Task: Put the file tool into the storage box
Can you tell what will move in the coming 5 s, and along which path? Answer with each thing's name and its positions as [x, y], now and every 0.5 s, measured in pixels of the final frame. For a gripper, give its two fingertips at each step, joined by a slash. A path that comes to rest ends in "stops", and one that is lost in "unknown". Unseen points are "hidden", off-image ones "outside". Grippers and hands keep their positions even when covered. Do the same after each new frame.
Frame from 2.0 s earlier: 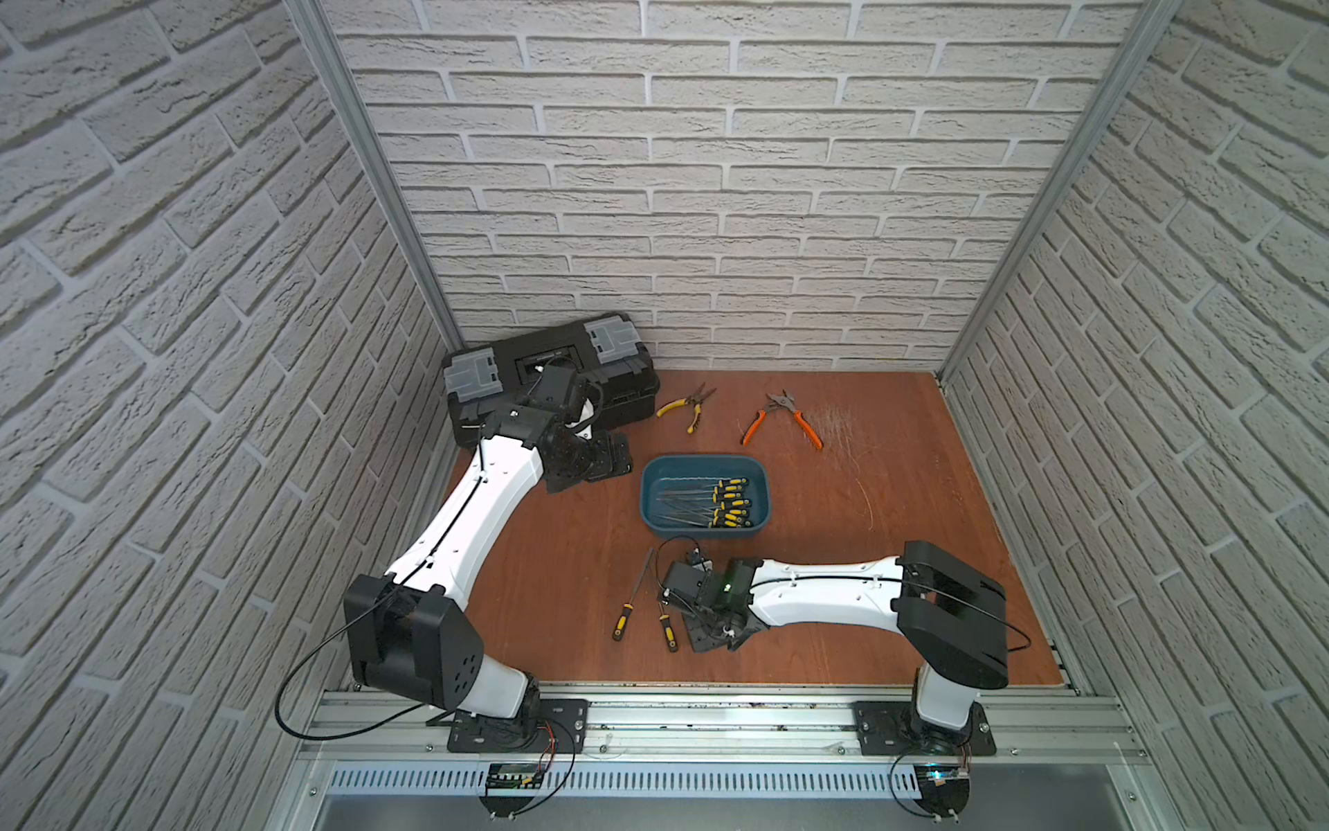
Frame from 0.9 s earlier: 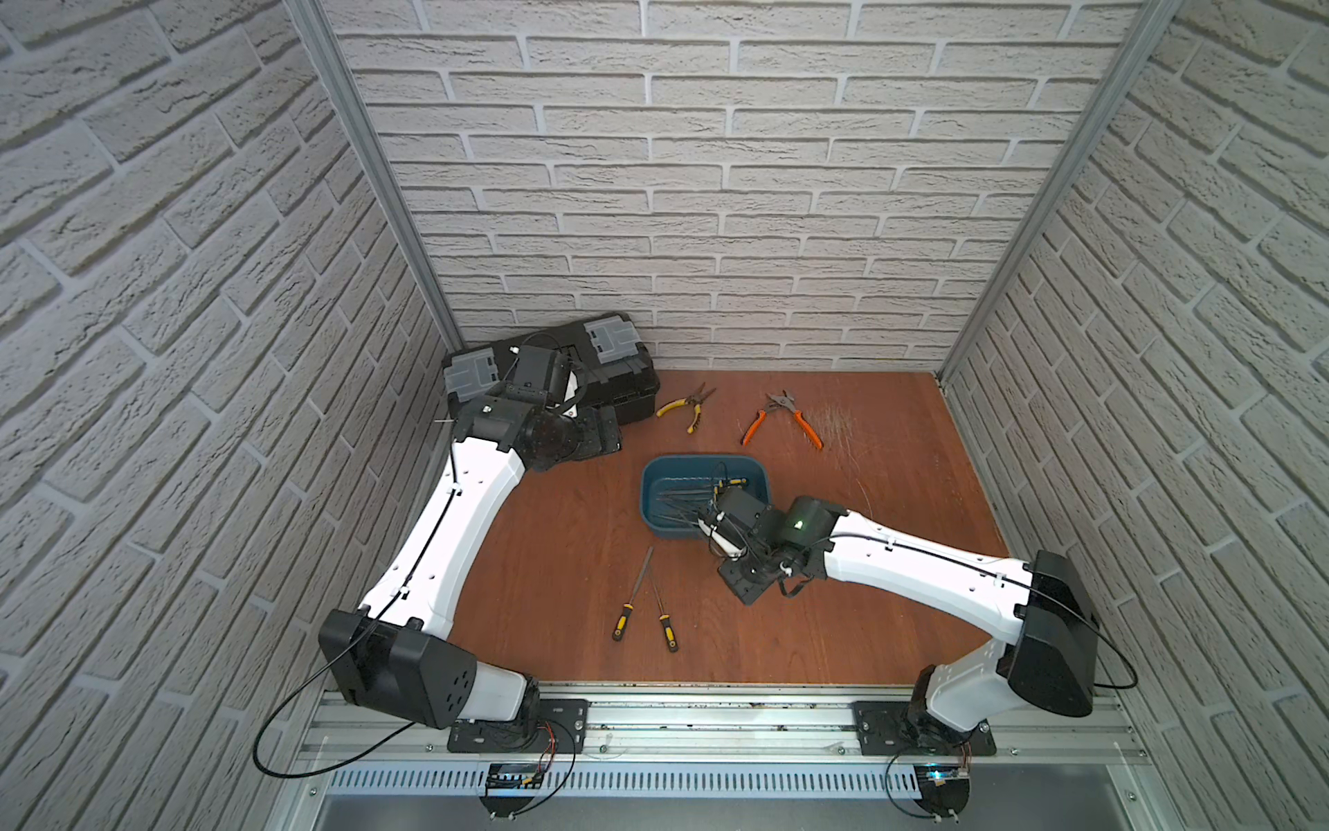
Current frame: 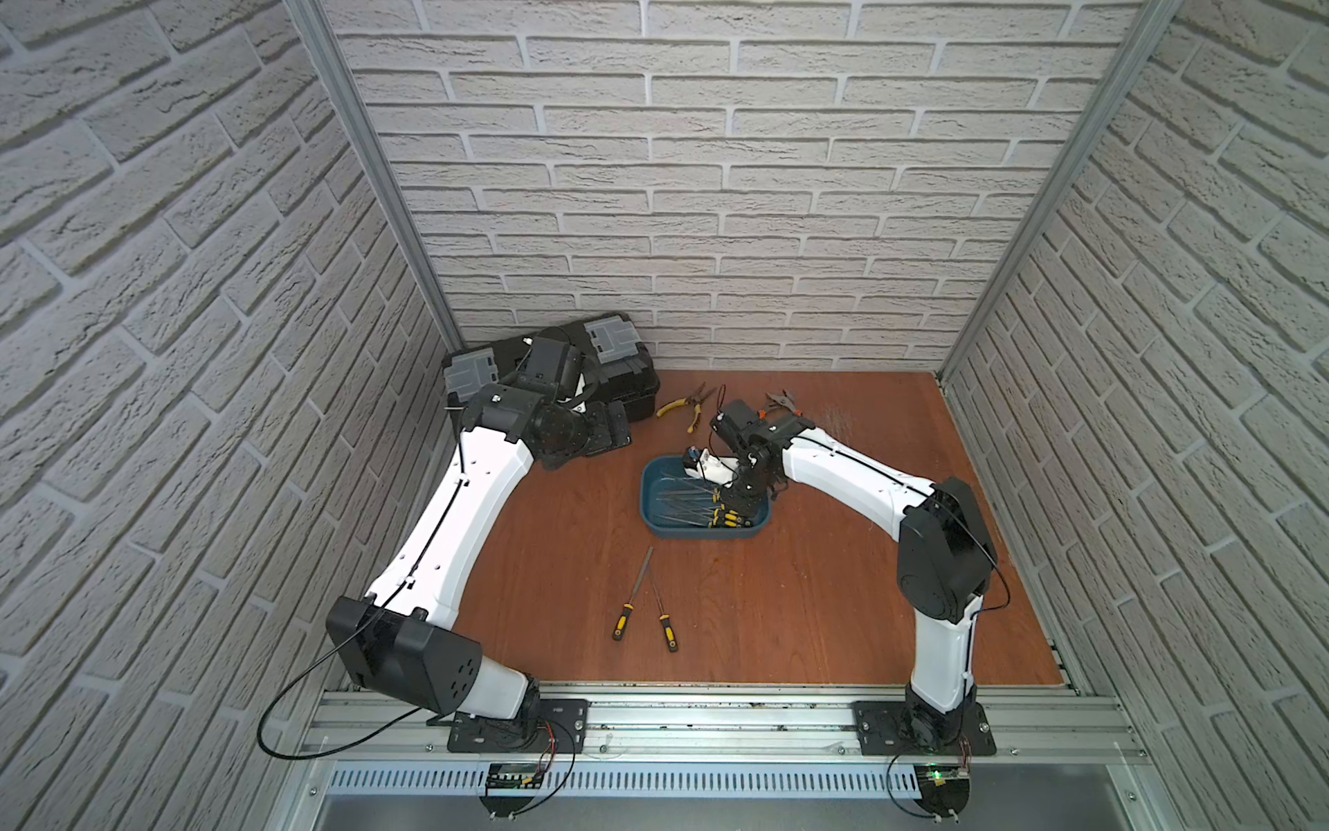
file with yellow-black handle: [664, 615] [664, 615] [664, 615] [664, 615] [664, 615] [664, 615] hidden hidden hidden [702, 492] [704, 490]
left gripper: [629, 440]/[621, 405] [633, 436]/[623, 401] [621, 443]/[611, 410] [619, 487]/[610, 458] [593, 505]/[581, 476] [586, 501]/[572, 472] [592, 492]/[579, 463] [608, 475]/[597, 445] [612, 455]/[602, 420] [613, 450]/[604, 414] [625, 455]/[615, 420]
right gripper: [737, 513]/[756, 505] [735, 519]/[756, 511] [734, 495]/[759, 483] [712, 587]/[742, 583] [682, 640]/[712, 634] [653, 645]/[681, 638] [661, 649]/[686, 643] [693, 642]/[717, 628] [734, 586]/[754, 569] [743, 531]/[762, 517] [729, 509]/[750, 503]

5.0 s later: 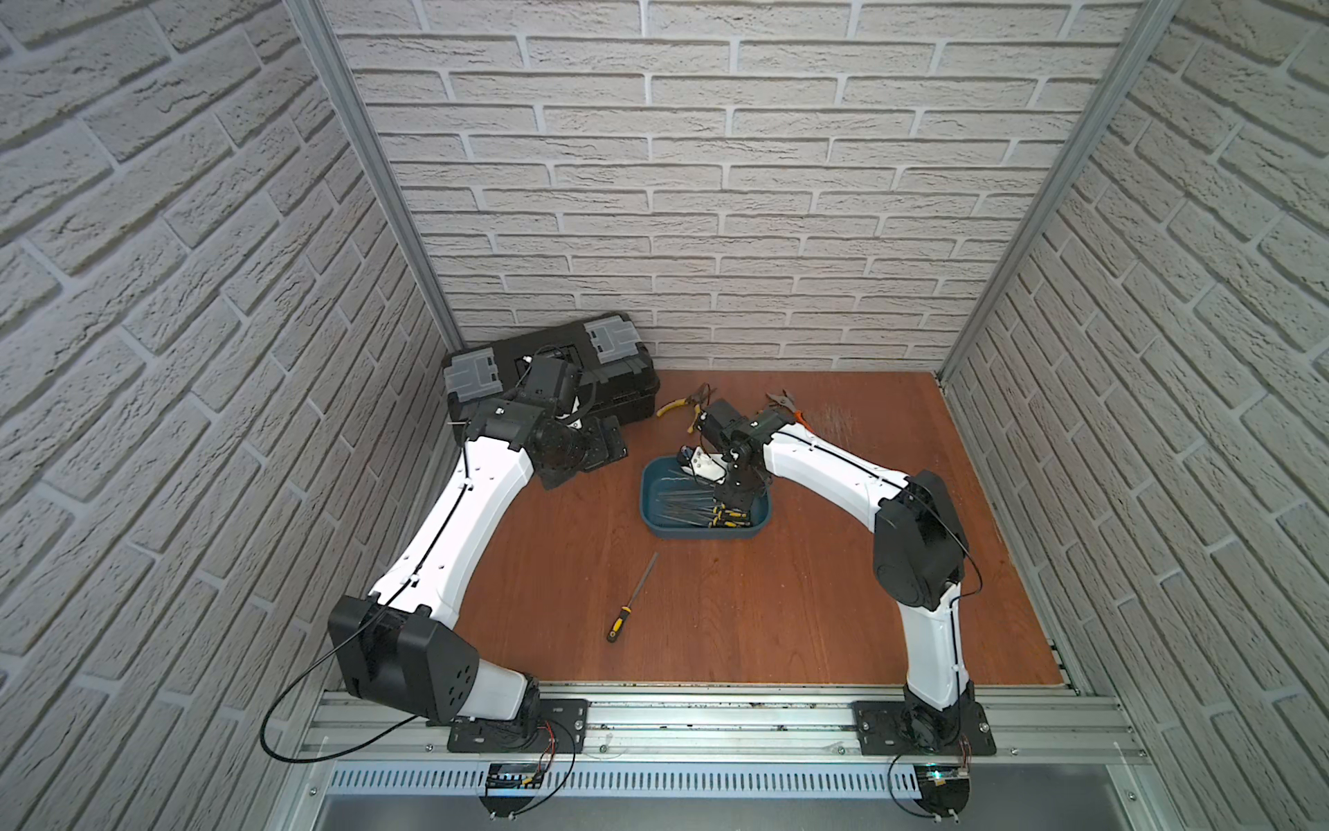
file with yellow-black handle: [631, 600] [631, 600] [631, 600] [631, 600] [631, 600] [638, 599] [664, 593] [662, 594] [662, 594] [665, 591] [653, 570]
left gripper: [625, 455]/[615, 420] [621, 447]/[611, 411] [606, 461]/[596, 432] [617, 534]/[610, 504] [632, 596]/[628, 565] [670, 611]/[667, 580] [697, 594]/[697, 560] [613, 560]/[605, 526] [583, 557]/[573, 524] [584, 547]/[574, 513] [579, 527]/[568, 492]
right gripper: [729, 509]/[750, 503] [723, 499]/[745, 492] [721, 490]/[745, 478] [718, 566]/[744, 559] [719, 628]/[746, 624] [735, 632]/[760, 626] [752, 636]/[777, 632] [716, 641]/[740, 629] [690, 631]/[711, 616] [692, 632]/[711, 617] [686, 613]/[707, 606]

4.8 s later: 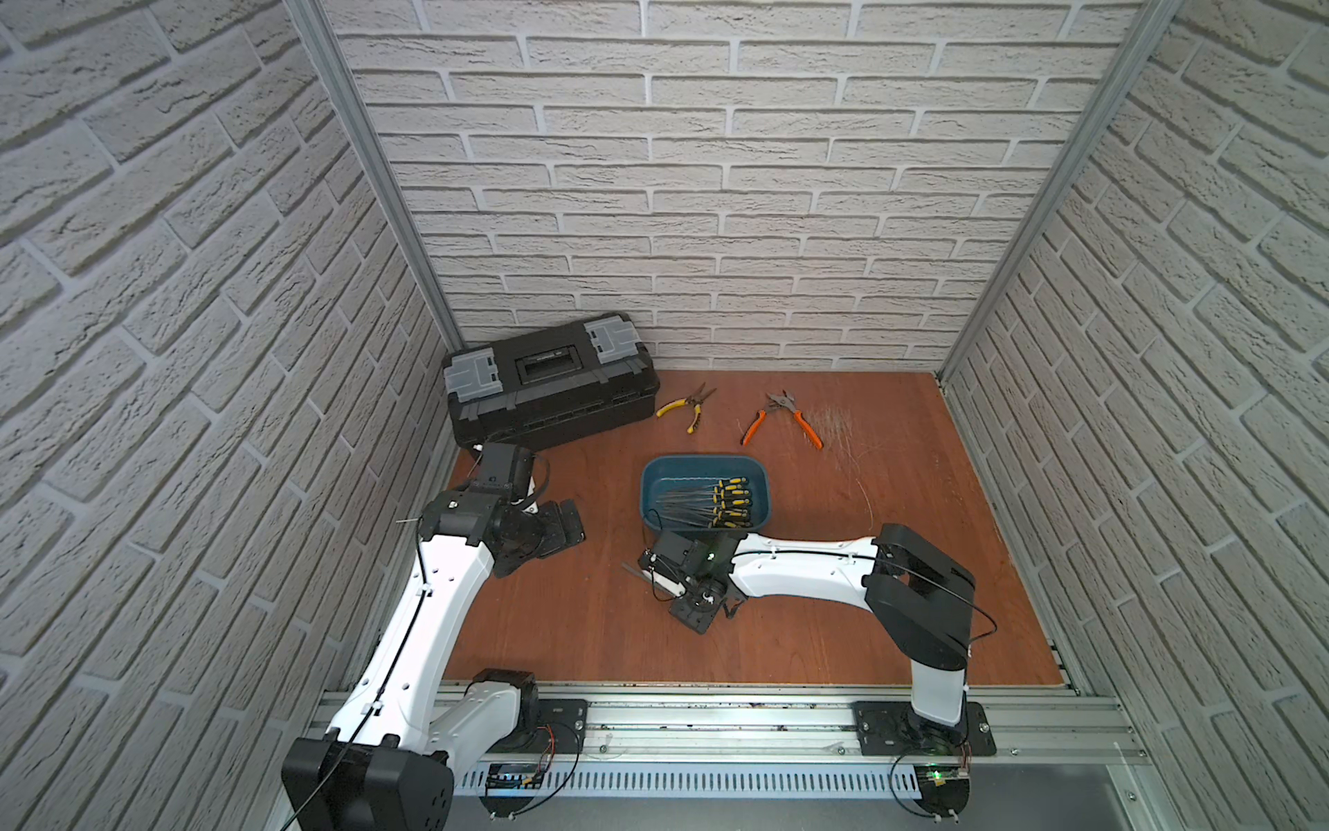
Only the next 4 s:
file with yellow-black handle: [669, 588] [649, 533] [702, 480] stops
left gripper: [584, 538]/[573, 503] [575, 505]/[561, 472] [580, 475]/[564, 441] [598, 459]/[583, 424] [591, 464]/[580, 431] [559, 509]/[558, 481] [551, 520]/[551, 490] stops
right gripper: [694, 632]/[712, 617] [690, 574]/[713, 574] [737, 517]/[757, 509] [730, 508]/[751, 502] [738, 500]/[762, 488] [817, 508]/[818, 481] [836, 512]/[834, 481] [843, 519]/[842, 488] [844, 519]/[844, 488]

